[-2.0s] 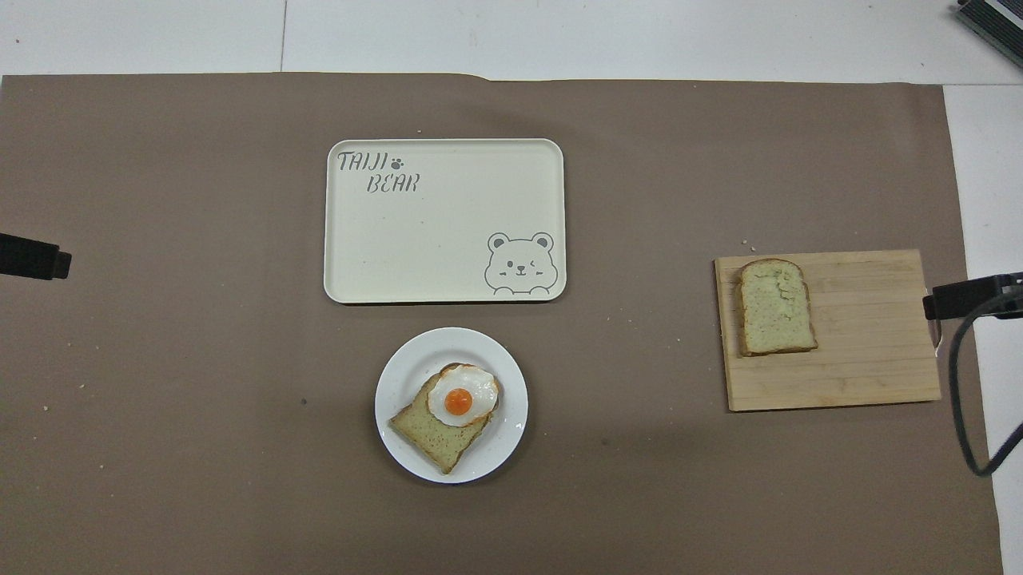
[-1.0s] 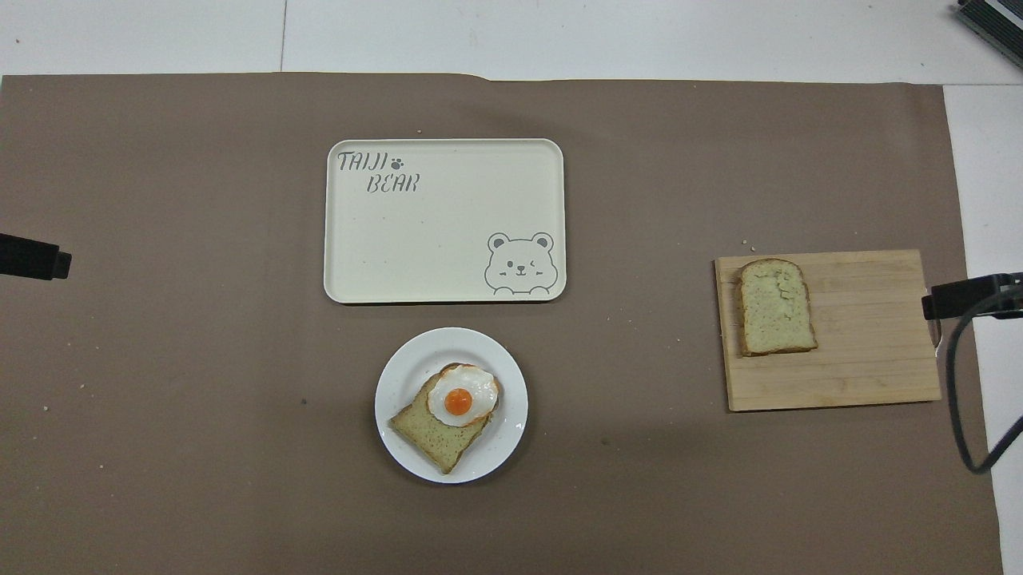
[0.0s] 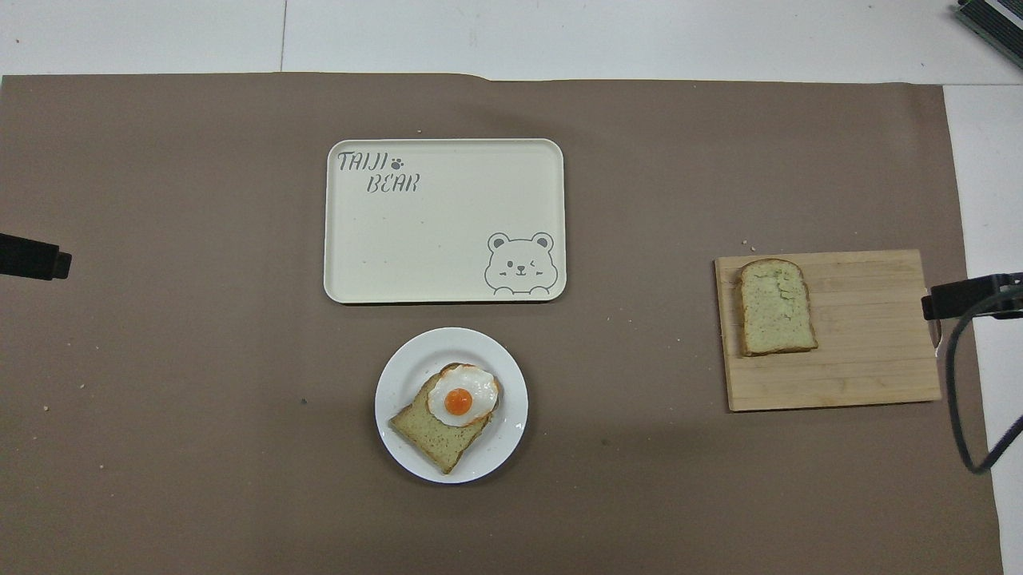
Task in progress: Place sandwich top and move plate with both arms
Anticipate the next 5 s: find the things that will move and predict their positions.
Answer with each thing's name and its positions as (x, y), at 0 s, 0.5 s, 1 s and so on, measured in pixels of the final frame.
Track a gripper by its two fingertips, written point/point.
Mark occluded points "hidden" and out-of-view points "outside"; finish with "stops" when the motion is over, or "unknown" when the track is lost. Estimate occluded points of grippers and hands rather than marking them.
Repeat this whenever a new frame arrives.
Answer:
robot's right gripper: outside/(932, 307) outside/(931, 308) outside/(931, 308) outside/(931, 309) outside/(931, 309) outside/(929, 310) (1021, 308)/(927, 312) (995, 295)/(907, 300) (949, 285)/(875, 290) (891, 253)/(830, 258) (854, 258)/(800, 262)

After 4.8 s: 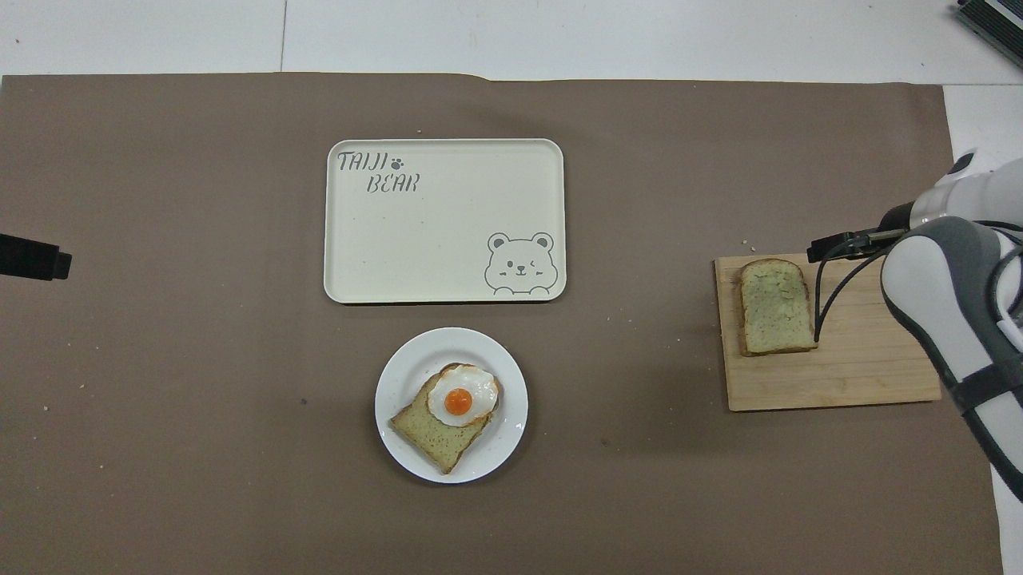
plain bread slice: (777, 307) (777, 307) (777, 307) (778, 305) (780, 303) (784, 298) (798, 310) (785, 331) (716, 353) (641, 379) (573, 401)
robot's right gripper: (868, 249)/(811, 255) (840, 269)/(788, 271) (830, 283)/(780, 286) (808, 285)/(786, 287) (802, 285)/(793, 286) (806, 276)/(801, 277) (832, 282)/(826, 283) (820, 307)/(815, 308) (746, 323)/(740, 324) (664, 352)/(658, 354) (599, 373)/(593, 374)

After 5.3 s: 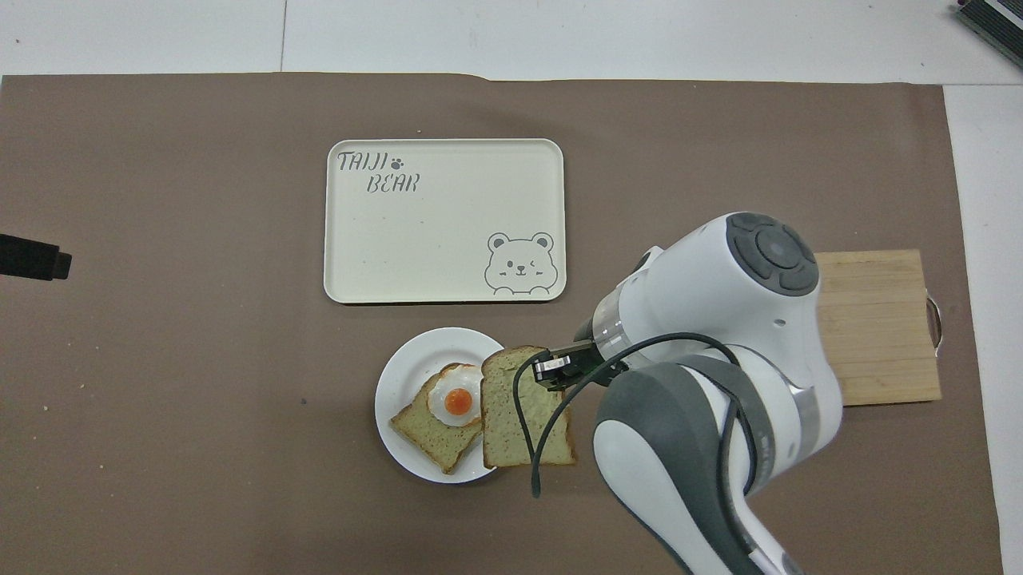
plain bread slice: (526, 407) (468, 410) (452, 401) stops
robot's left gripper: (56, 268)/outside (56, 268)/outside (56, 268)/outside (56, 268)/outside (56, 268)/outside (56, 268)/outside (56, 268)/outside (56, 268)/outside (56, 268)/outside (59, 293)/outside (75, 296)/outside
robot's right gripper: (558, 382)/(551, 383) (500, 387)/(493, 389) (481, 379)/(475, 380) (476, 381)/(469, 382) (483, 381)/(461, 384) (516, 367)/(458, 379) (555, 330)/(494, 339) (644, 318)/(577, 323) (746, 306)/(675, 313) (851, 288)/(778, 291) (946, 275)/(863, 274)

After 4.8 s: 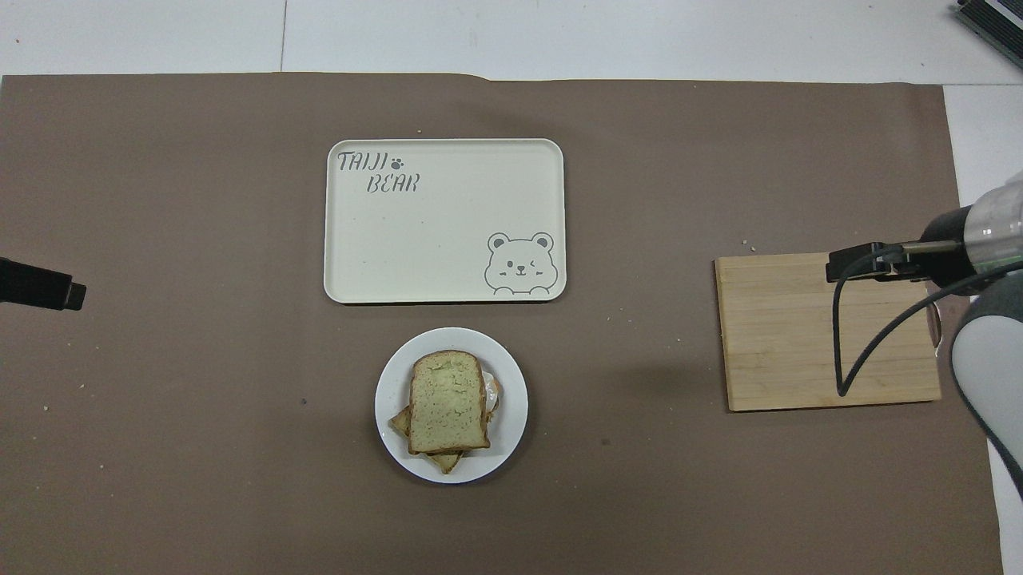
plain bread slice: (448, 402) (448, 402) (448, 402) (448, 402) (448, 402) (448, 402) (448, 403) (449, 405) (428, 371) (413, 280) (417, 218)
round white plate: (451, 406) (451, 406) (451, 406) (451, 406) (451, 406) (451, 406) (451, 406) (451, 405) (433, 371) (420, 279) (421, 217)
bread slice with egg topping: (444, 417) (444, 417) (444, 417) (444, 417) (444, 417) (444, 417) (444, 417) (445, 417) (427, 384) (416, 294) (418, 231)
fried egg: (462, 395) (462, 395) (462, 395) (462, 395) (462, 395) (462, 395) (462, 395) (464, 396) (446, 360) (433, 268) (432, 207)
robot's left gripper: (71, 299)/outside (84, 302)/outside (108, 313)/(33, 288) (219, 322)/(174, 306) (304, 364)/(279, 351) (369, 387)/(351, 377) (388, 390)/(378, 384) (397, 387)/(396, 387) (374, 360)/(373, 360) (356, 273)/(356, 273) (361, 212)/(361, 213)
robot's right gripper: (912, 271)/(833, 272) (995, 289)/(905, 286) (1000, 290)/(908, 289) outside/(926, 288) (1018, 291)/(922, 292) (1013, 292)/(919, 291) stops

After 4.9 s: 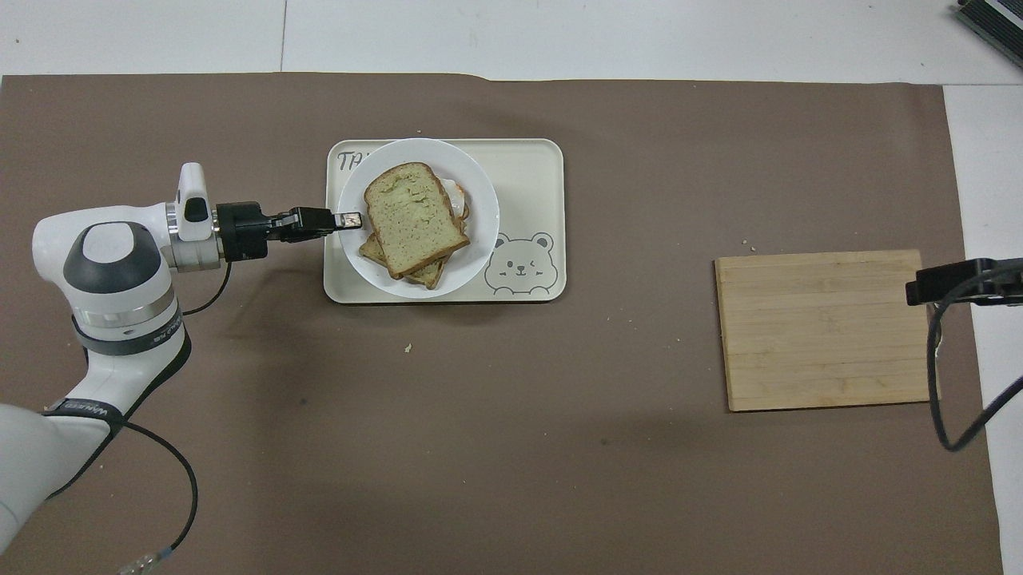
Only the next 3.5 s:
plain bread slice: (414, 219) (432, 215) stops
round white plate: (419, 217) (435, 214) stops
bread slice with egg topping: (416, 232) (432, 228) stops
fried egg: (430, 208) (445, 205) stops
robot's left gripper: (358, 217)/(358, 218) (383, 209)/(382, 209) (389, 206)/(384, 208) (327, 188)/(291, 190) (166, 210)/(102, 186) (72, 264)/outside (69, 279)/outside (66, 273)/outside

